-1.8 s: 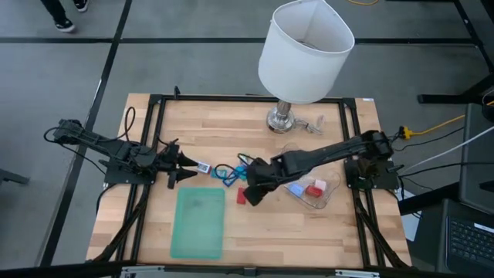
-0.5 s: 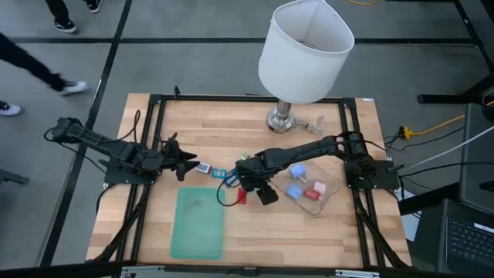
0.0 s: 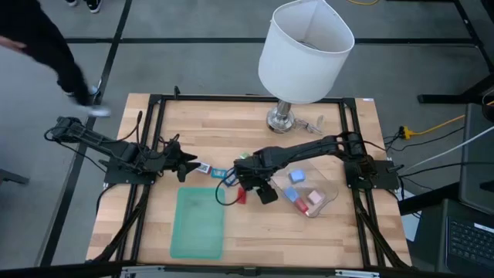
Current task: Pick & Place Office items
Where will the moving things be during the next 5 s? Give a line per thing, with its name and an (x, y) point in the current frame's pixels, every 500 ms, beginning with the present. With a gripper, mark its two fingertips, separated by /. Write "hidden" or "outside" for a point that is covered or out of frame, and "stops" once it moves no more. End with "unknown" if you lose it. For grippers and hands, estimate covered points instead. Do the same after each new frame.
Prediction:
pale pink block: (314, 198) (314, 198) (314, 198) (314, 198) (314, 198) (314, 198) (314, 198) (312, 198) (308, 197) (303, 197) (303, 197)
robot's left gripper: (198, 158)/(201, 164) (197, 156)/(201, 163) (197, 158)/(201, 165) (197, 159)/(201, 166) (197, 158)/(201, 165) (197, 169)/(199, 177) (197, 173)/(197, 181) (196, 173)/(197, 181) (195, 173)/(196, 181) (197, 171)/(198, 179) (198, 168)/(200, 176)
robot's right gripper: (259, 192)/(254, 182) (256, 190)/(251, 180) (256, 195)/(253, 185) (259, 201)/(256, 191) (244, 196)/(249, 187) (245, 200)/(256, 201) (253, 200)/(267, 201) (255, 195)/(269, 197) (256, 190)/(263, 191) (240, 187)/(247, 188) (261, 163)/(269, 162)

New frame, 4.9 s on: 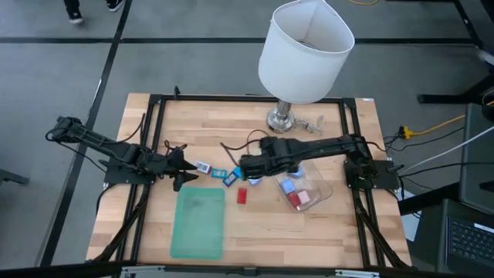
robot's left gripper: (198, 169)/(199, 177) (198, 166)/(200, 173) (199, 165)/(201, 173) (204, 161)/(204, 169) (203, 146)/(204, 156) (225, 162)/(223, 172) (235, 153)/(238, 160) (245, 148)/(249, 154) (242, 153)/(247, 160) (244, 157)/(246, 160) (261, 153)/(263, 156)
robot's right gripper: (259, 165)/(267, 165) (276, 168)/(283, 167) (280, 170)/(291, 169) (270, 161)/(285, 159) (253, 117)/(269, 111) (248, 112)/(263, 103) (245, 120)/(259, 110) stops

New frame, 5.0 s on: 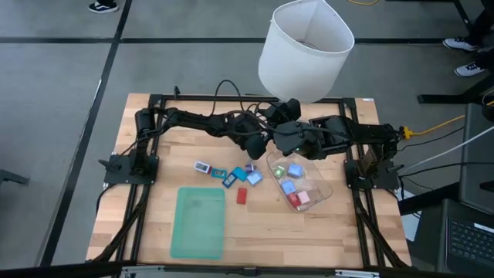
small green and white item: hidden hidden hidden (273, 157) (285, 168) (292, 177) (295, 187) (299, 198) stops
robot's left gripper: (261, 153)/(263, 156) (270, 146)/(272, 149) (278, 140)/(279, 142) (281, 149)/(282, 152) (293, 162)/(293, 166) (305, 168)/(303, 174) (298, 168)/(295, 176) (252, 147)/(251, 159) (247, 162)/(249, 173) (247, 158)/(249, 168) (246, 163)/(248, 173)
robot's right gripper: (244, 123)/(258, 110) (244, 123)/(258, 110) (244, 123)/(258, 110) (244, 122)/(257, 110) (244, 121)/(257, 111) (242, 126)/(255, 115) (241, 129)/(254, 117) (241, 129)/(254, 116) (241, 133)/(252, 118) stops

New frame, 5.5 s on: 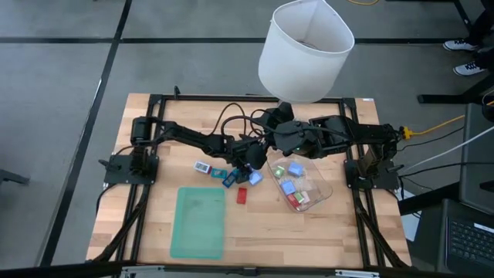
small purple and white item: (249, 168) hidden hidden hidden hidden (285, 175) stops
robot's left gripper: (250, 164)/(251, 173) (257, 164)/(258, 168) (274, 140)/(274, 143) (289, 163)/(289, 168) (293, 161)/(292, 171) (293, 163)/(293, 171) (293, 164)/(293, 171) (294, 163)/(295, 170) stops
robot's right gripper: (240, 134)/(251, 120) (240, 134)/(251, 120) (240, 133)/(251, 119) (240, 132)/(251, 118) (256, 120)/(271, 106) (323, 151)/(335, 134) (329, 186)/(335, 167) (329, 189)/(334, 168) (310, 163)/(317, 147) (382, 255)/(362, 232) (328, 200)/(312, 175)

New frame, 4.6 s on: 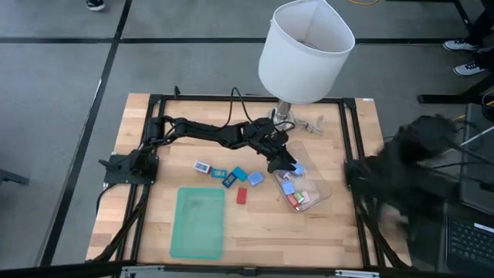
robot's left gripper: (296, 164)/(296, 170) (298, 159)/(298, 166) (286, 144)/(287, 155) (278, 142)/(280, 154) (279, 145)/(281, 156) (283, 164)/(283, 175) (267, 167)/(267, 179) (253, 172)/(256, 186) (254, 170)/(258, 184) (255, 172)/(260, 186) (253, 176)/(257, 186)
robot's right gripper: (393, 248)/(370, 235) (332, 197)/(319, 173) (345, 178)/(332, 160) (356, 172)/(341, 154) (359, 175)/(343, 156) (363, 180)/(347, 160) (368, 187)/(350, 166) stops

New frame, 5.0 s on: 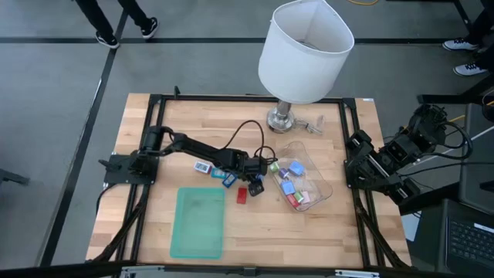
light blue block: (257, 178) (265, 172) (273, 167) (286, 172) (290, 181) stops
robot's left gripper: (253, 176)/(257, 186) (257, 175)/(261, 182) (270, 161)/(273, 169) (284, 174)/(287, 182) (289, 167)/(292, 182) (272, 147)/(270, 164) (219, 146)/(222, 162) (210, 154)/(215, 165) (212, 151)/(216, 162) (212, 151)/(217, 162) (205, 154)/(210, 167)
robot's right gripper: (368, 188)/(350, 168) (371, 191)/(352, 170) (369, 193)/(351, 172) (370, 193)/(352, 172) (370, 192)/(352, 171) (371, 195)/(353, 174) (366, 198)/(351, 176) (335, 185)/(325, 166) (343, 187)/(331, 171) (348, 183)/(338, 166) (337, 177)/(329, 161)

